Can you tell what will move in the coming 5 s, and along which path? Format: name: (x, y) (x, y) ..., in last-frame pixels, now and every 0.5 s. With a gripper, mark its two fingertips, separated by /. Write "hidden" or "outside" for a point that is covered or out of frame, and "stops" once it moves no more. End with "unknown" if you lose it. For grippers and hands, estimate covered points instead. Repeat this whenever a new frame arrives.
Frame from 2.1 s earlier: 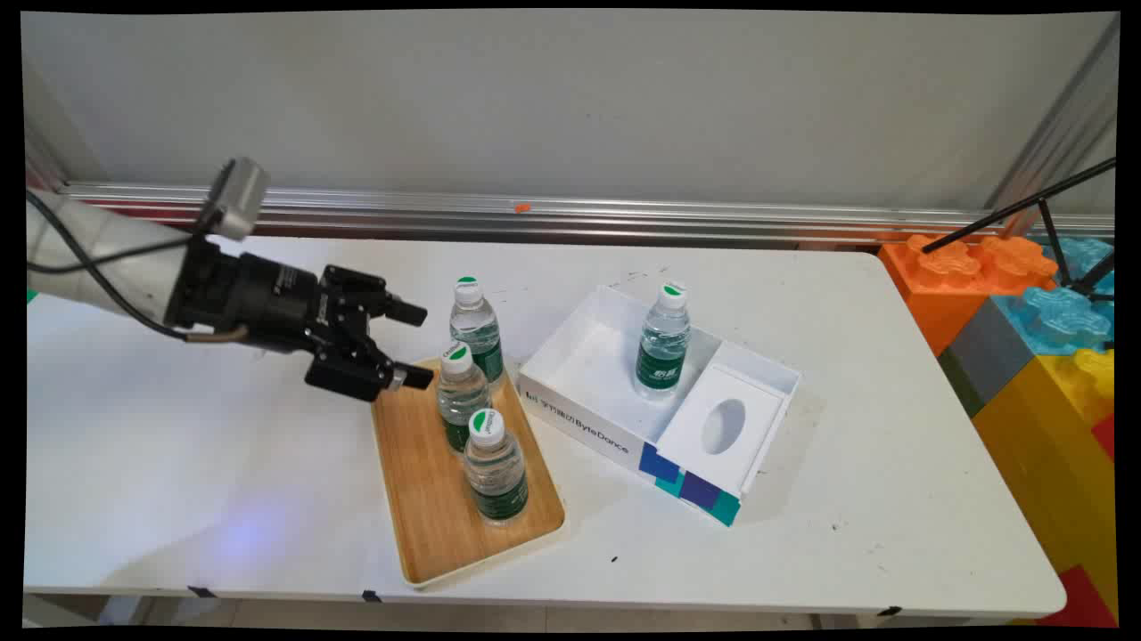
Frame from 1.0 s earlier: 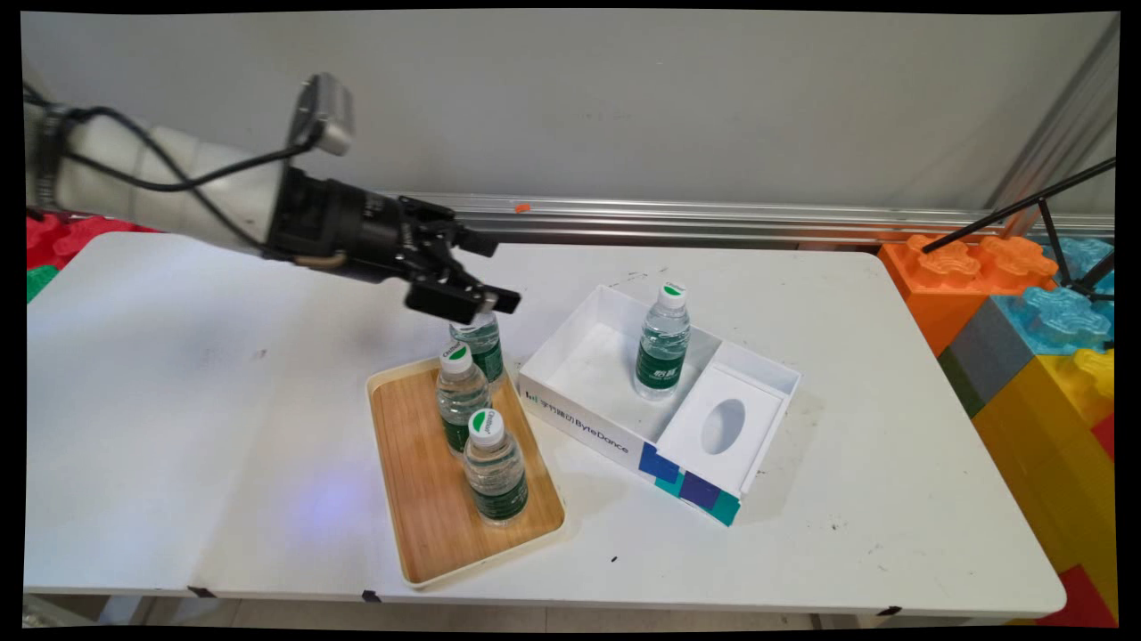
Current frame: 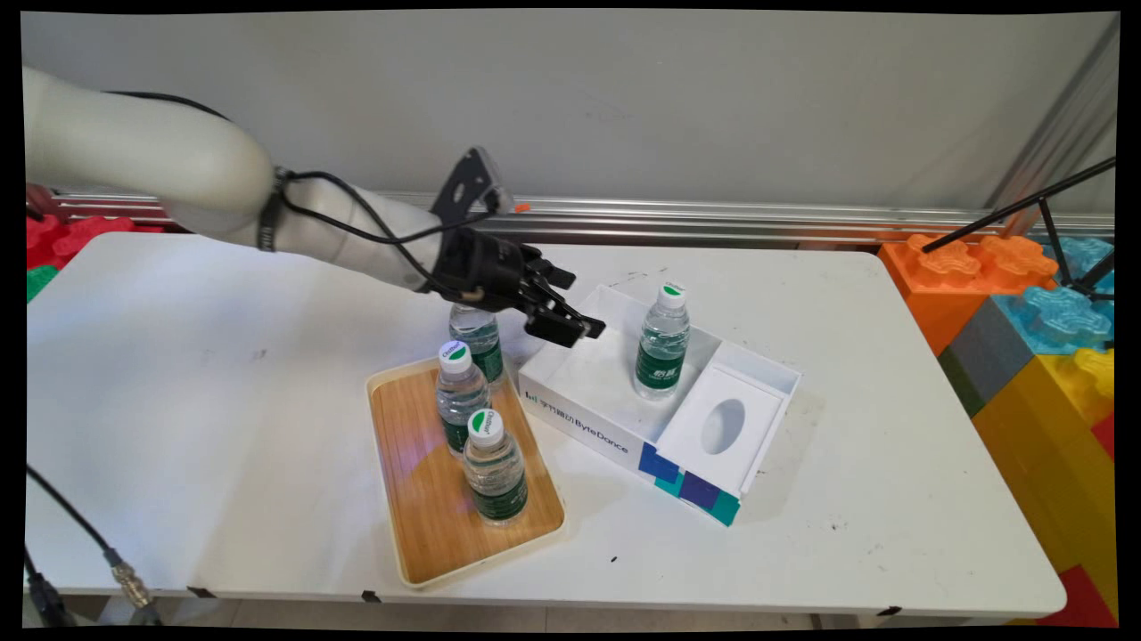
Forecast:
water bottle with green label: (661, 345) (661, 345) (661, 345) (663, 345) (665, 344) (666, 344) (661, 344) (657, 338) (654, 322) (649, 298) (626, 279)
black robot gripper: (603, 329)/(572, 280) (635, 337)/(603, 289) (660, 342)/(628, 296) (672, 342)/(643, 301) (684, 342)/(658, 307) (693, 342)/(670, 312) (689, 342)/(667, 313) (685, 336)/(663, 306) (683, 320)/(662, 289) (678, 296)/(658, 264) (654, 279)/(637, 242)

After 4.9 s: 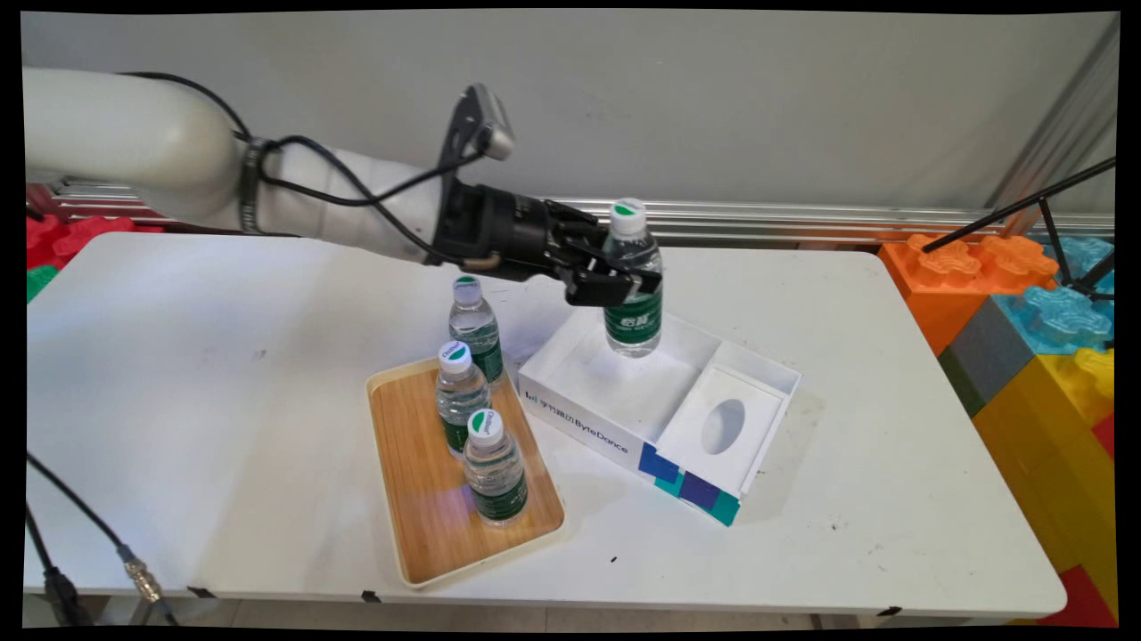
water bottle with green label: (631, 281) (594, 262) (538, 258) (507, 260) (487, 250) (465, 237) (440, 240) (414, 240) (400, 255) (394, 278) (386, 299)
black robot gripper: (660, 281)/(642, 246) (618, 263)/(604, 222) (558, 262)/(547, 217) (524, 266)/(515, 219) (503, 258)/(494, 209) (481, 246)/(471, 196) (455, 247)/(444, 198) (428, 249)/(419, 198) (413, 262)/(406, 213) (409, 285)/(402, 237) (402, 308)/(395, 261)

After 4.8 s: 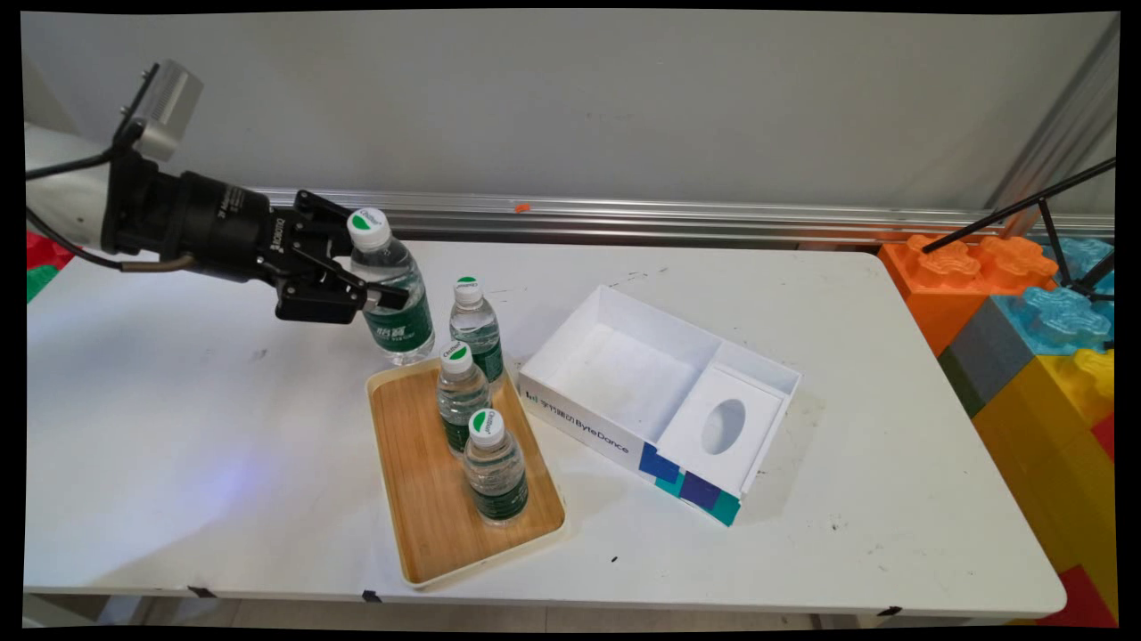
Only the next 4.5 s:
water bottle with green label: (390, 290) (379, 313) (369, 342) (367, 354) (370, 354) (380, 352) (391, 350) stops
black robot gripper: (407, 299)/(399, 251) (395, 322)/(388, 276) (385, 349)/(379, 306) (383, 361)/(378, 320) (386, 361)/(381, 320) (398, 359)/(393, 319) (409, 356)/(402, 316) (418, 351)/(411, 312) stops

